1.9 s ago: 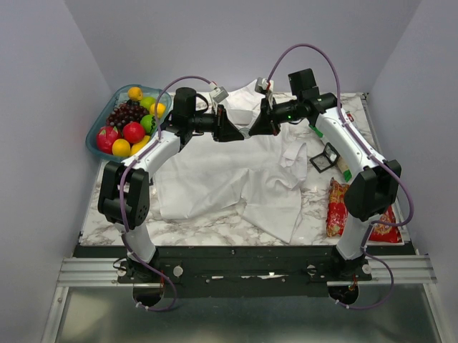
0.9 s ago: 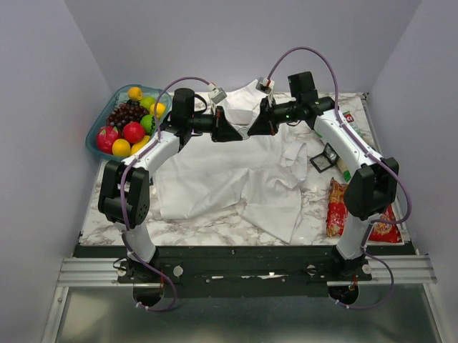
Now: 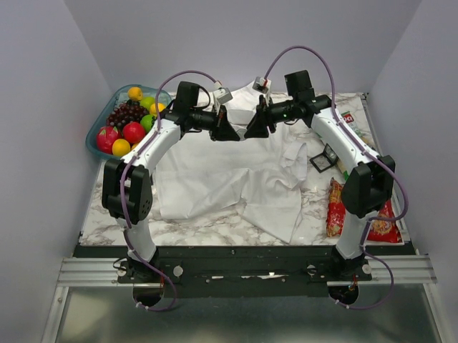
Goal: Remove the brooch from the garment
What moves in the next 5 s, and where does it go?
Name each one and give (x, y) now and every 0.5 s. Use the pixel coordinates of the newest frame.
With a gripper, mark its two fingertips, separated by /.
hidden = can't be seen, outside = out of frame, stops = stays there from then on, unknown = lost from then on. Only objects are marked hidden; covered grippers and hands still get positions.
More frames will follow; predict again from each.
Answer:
small round brooch: (242, 134) (239, 143) (237, 148) (235, 147) (235, 147) (235, 146) (236, 145) (237, 143) (238, 140) hidden (247, 111)
robot's left gripper: (240, 138)/(240, 138) (236, 150)/(236, 150) (234, 151)/(234, 151) (234, 150)/(234, 150) (233, 150)/(233, 150) (232, 149)/(232, 149) (235, 147)/(235, 147) (237, 145)/(237, 145) (235, 143)/(235, 143) (243, 133)/(243, 133) (229, 108)/(229, 108)
robot's right gripper: (244, 136)/(246, 129) (237, 142)/(238, 134) (234, 146)/(235, 138) (232, 147)/(234, 139) (233, 147)/(234, 142) (233, 145)/(233, 144) (233, 144)/(234, 143) (234, 142)/(234, 141) (232, 139)/(233, 137) (237, 131)/(239, 125) (264, 110)/(270, 103)

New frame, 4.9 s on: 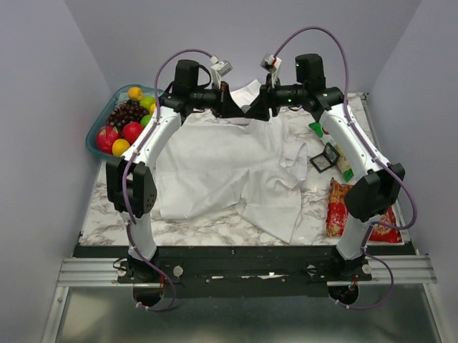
small round brooch: (246, 111) (248, 112) (251, 114) (253, 111) (253, 110) (252, 108) (259, 113) hidden hidden hidden hidden
robot's left gripper: (243, 113)/(243, 113) (237, 98)/(237, 98) (247, 116)/(247, 116) (251, 114)/(251, 114) (251, 113)/(251, 113) (250, 112)/(250, 112) (241, 112)/(249, 122) (213, 148)/(227, 157) (208, 154)/(223, 163) (210, 155)/(225, 164) (213, 157)/(227, 166)
robot's right gripper: (246, 114)/(251, 107) (267, 98)/(272, 90) (261, 106)/(263, 100) (255, 112)/(256, 109) (255, 111)/(255, 110) (254, 110)/(254, 110) (258, 112)/(258, 112) (300, 145)/(300, 145) (325, 159)/(325, 159) stops

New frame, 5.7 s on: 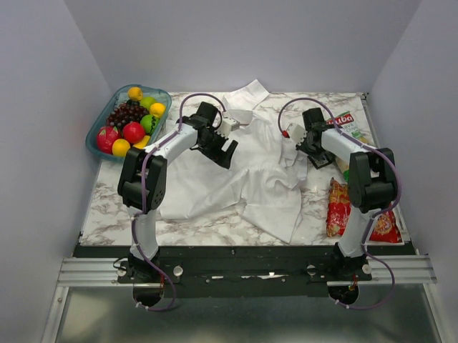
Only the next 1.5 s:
robot's left gripper: (215, 157)/(229, 167) (215, 158)/(229, 168) (214, 146)/(229, 156) (163, 85)/(185, 94)
robot's right gripper: (318, 157)/(320, 155) (310, 159)/(313, 153) (286, 95)/(307, 83) (309, 81)/(335, 79)

